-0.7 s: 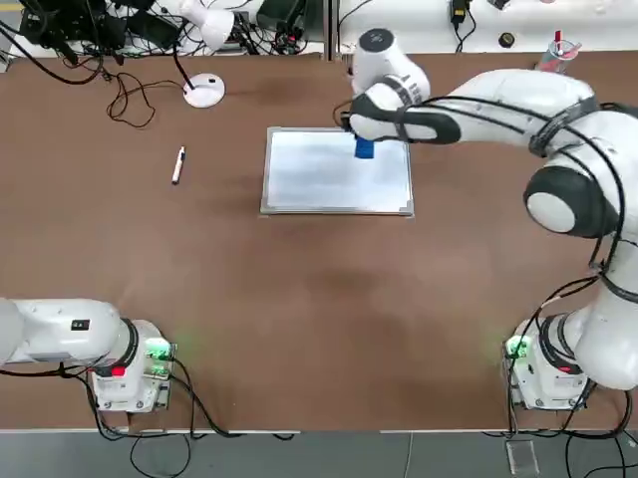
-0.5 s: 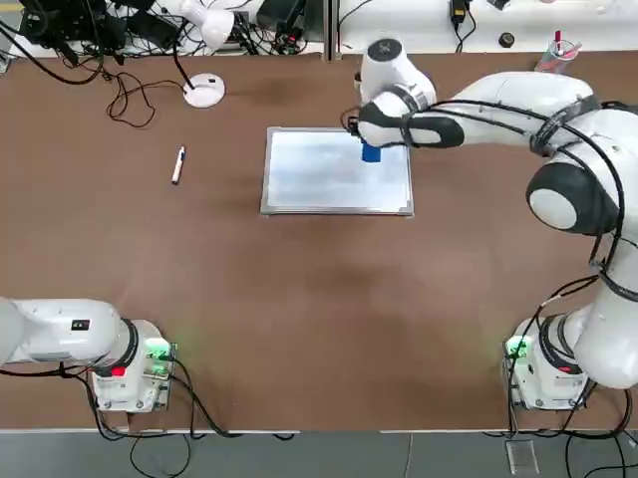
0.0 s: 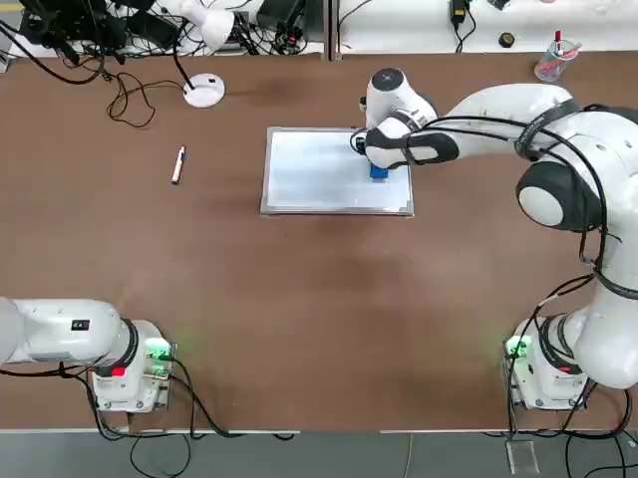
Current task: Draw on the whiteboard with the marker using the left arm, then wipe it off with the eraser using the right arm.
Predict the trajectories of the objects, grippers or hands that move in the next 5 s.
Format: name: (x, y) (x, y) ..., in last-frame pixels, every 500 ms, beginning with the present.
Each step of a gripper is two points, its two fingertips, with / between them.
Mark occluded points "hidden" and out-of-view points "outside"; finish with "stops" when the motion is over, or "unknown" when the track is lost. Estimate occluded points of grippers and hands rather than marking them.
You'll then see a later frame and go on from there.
blue eraser: (379, 162) (367, 167) (355, 171) (344, 172) (332, 173) (329, 167) (350, 151) (413, 136) (477, 122) (523, 123) (536, 142)
right gripper: (368, 159)/(390, 159) (356, 164)/(378, 164) (344, 166)/(366, 168) (333, 167)/(355, 170) (322, 167)/(343, 171) (319, 161)/(340, 166) (340, 146)/(361, 149) (402, 133)/(424, 132) (465, 121)/(487, 116) (511, 122)/(533, 116) (524, 142)/(547, 136)

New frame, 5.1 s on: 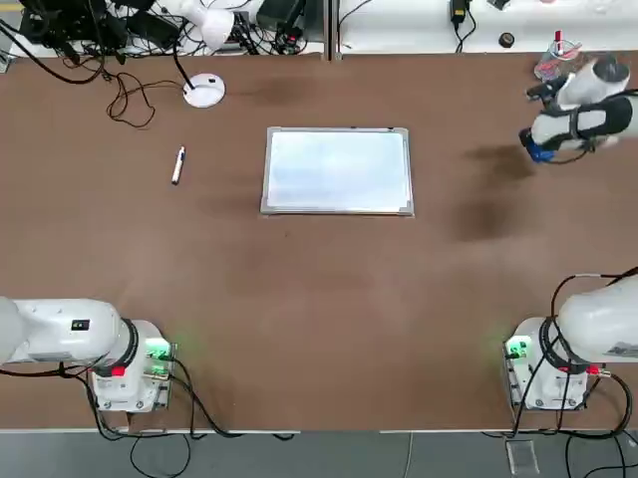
blue eraser: (537, 146) (528, 163) (526, 168) stops
right gripper: (525, 146)/(548, 141) (518, 162)/(540, 159) (516, 167)/(538, 164) (514, 167)/(539, 164) (511, 164)/(545, 163) (514, 156)/(553, 155) (529, 141)/(567, 138) (544, 110)/(584, 108) (558, 73)/(600, 73) (564, 55)/(608, 56) (574, 41)/(619, 41)

